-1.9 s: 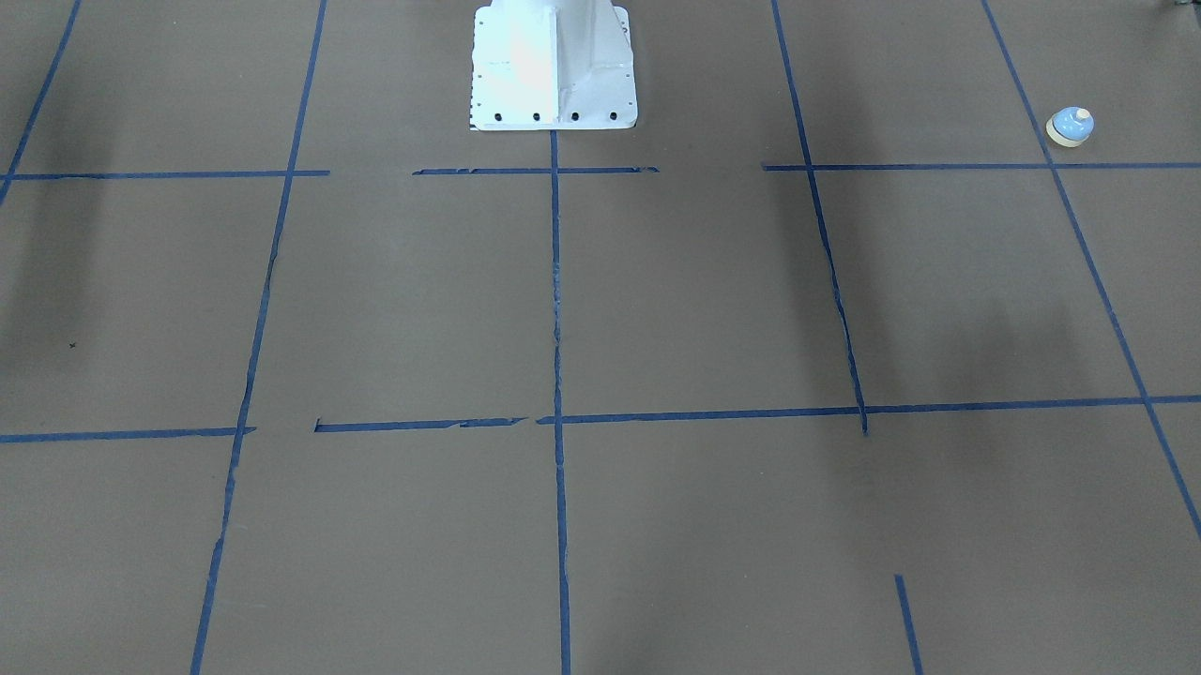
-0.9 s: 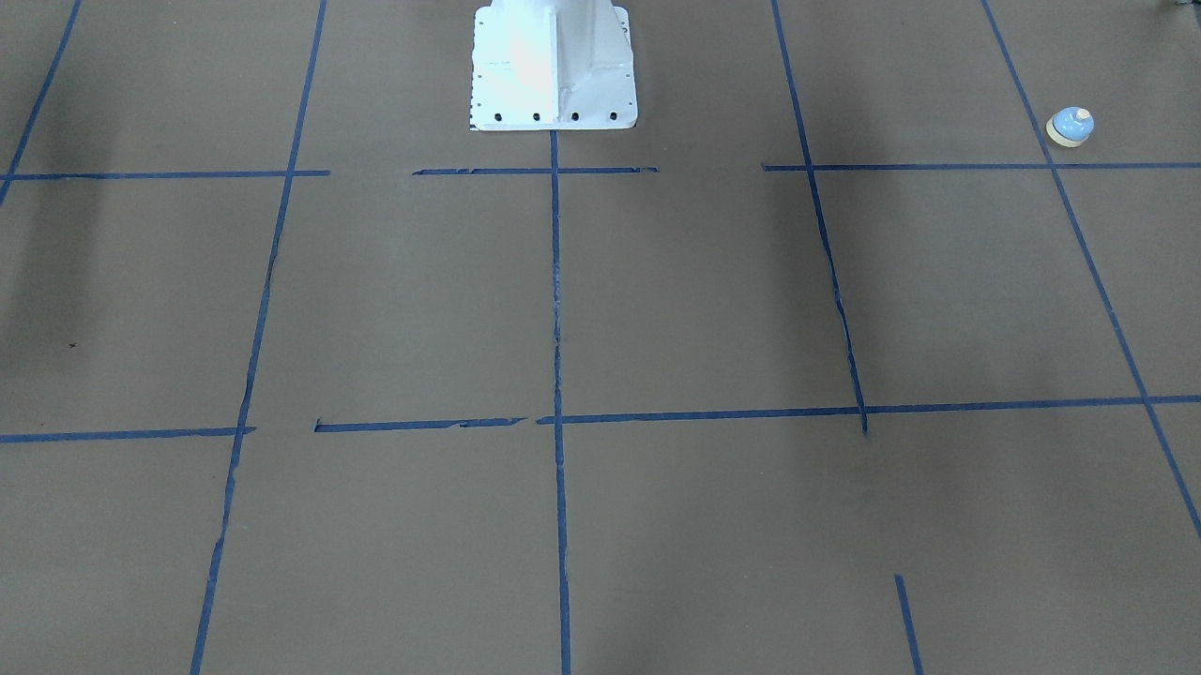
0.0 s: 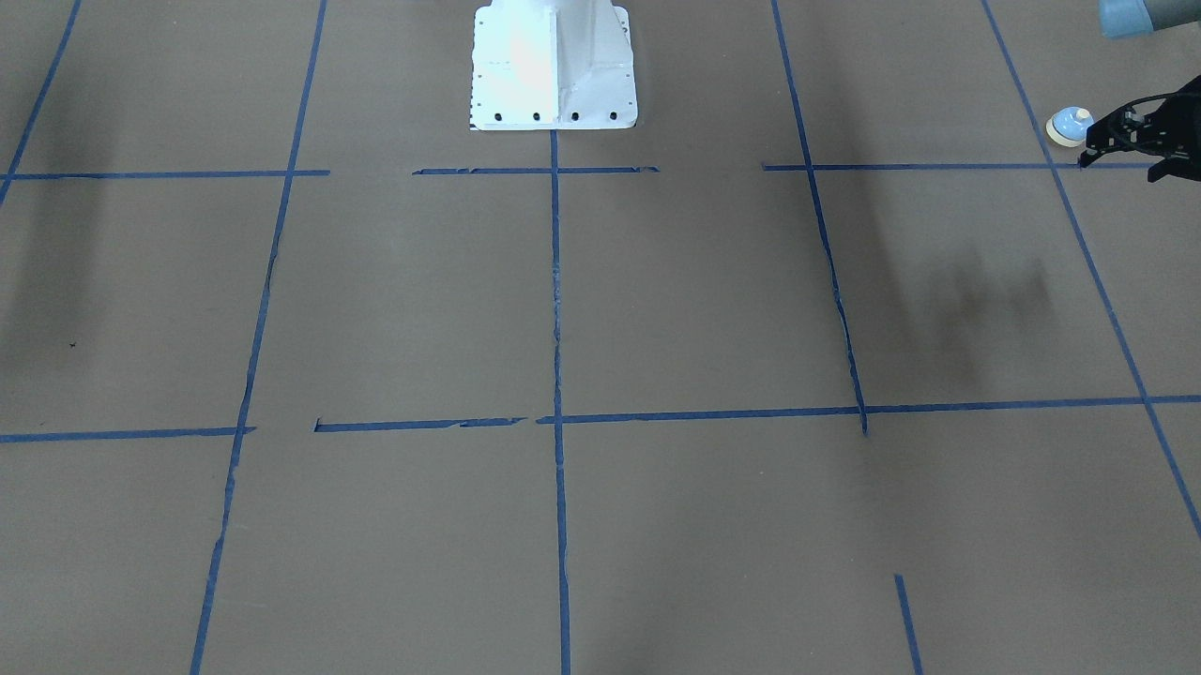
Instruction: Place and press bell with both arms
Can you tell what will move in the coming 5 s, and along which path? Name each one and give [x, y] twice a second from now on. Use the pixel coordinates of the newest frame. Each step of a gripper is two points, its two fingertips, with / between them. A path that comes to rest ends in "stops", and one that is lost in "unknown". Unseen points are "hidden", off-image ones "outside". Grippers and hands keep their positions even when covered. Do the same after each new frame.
blue and white bell: [1070, 128] [1070, 128] [1070, 128] [1070, 128] [1069, 128] [1065, 128] [1062, 128] [1064, 137] [1072, 152] [1034, 198] [972, 251]
robot's left gripper: [1146, 177]/[1084, 163] [1137, 141]/[1080, 128] [1127, 135]/[1073, 122] [1118, 134]/[1067, 121] [1100, 131]/[1052, 119] [1091, 127]/[1043, 115] [1083, 128]/[1037, 117] [1076, 135]/[1042, 127] [1086, 159]/[1050, 149] [1080, 202]/[1040, 193] [978, 257]/[938, 251]

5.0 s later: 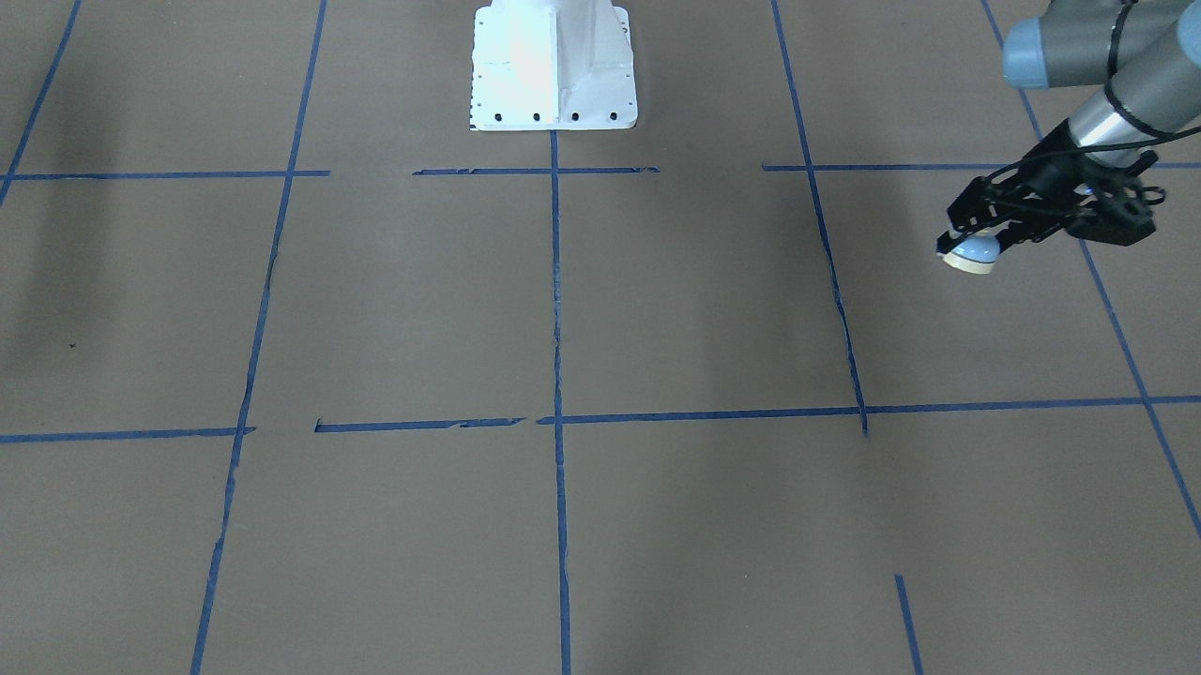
blue and white bell: [972, 251] [792, 297] [612, 343] [574, 390] [557, 413] stops
robot's left gripper: [978, 257]/[938, 251] [775, 280]/[731, 284] [636, 331]/[591, 345] [582, 390]/[536, 407] [581, 397]/[536, 414] [588, 387]/[524, 411] [597, 392]/[530, 414] [706, 352]/[634, 361] [896, 304]/[823, 299] [1134, 252]/[1054, 242] outside
robot's right gripper: outside outside outside outside outside outside outside outside outside [111, 264]/[34, 298] [297, 277]/[220, 306]

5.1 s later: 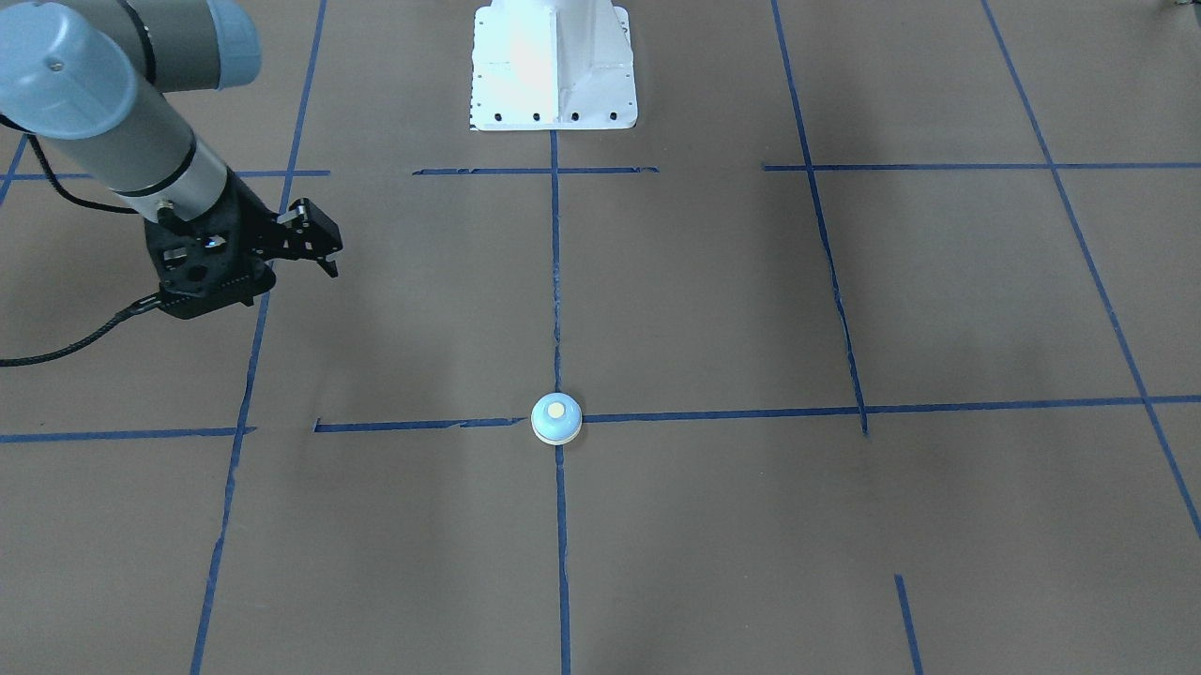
robot's right gripper: [338, 277]/[262, 304] [495, 331]/[437, 341] [560, 388]/[560, 388] [569, 414]/[569, 414] [566, 415]/[566, 415] [589, 414]/[589, 414] [561, 423]/[520, 425] [343, 424]/[261, 439] [111, 341]/[27, 367] outside outside

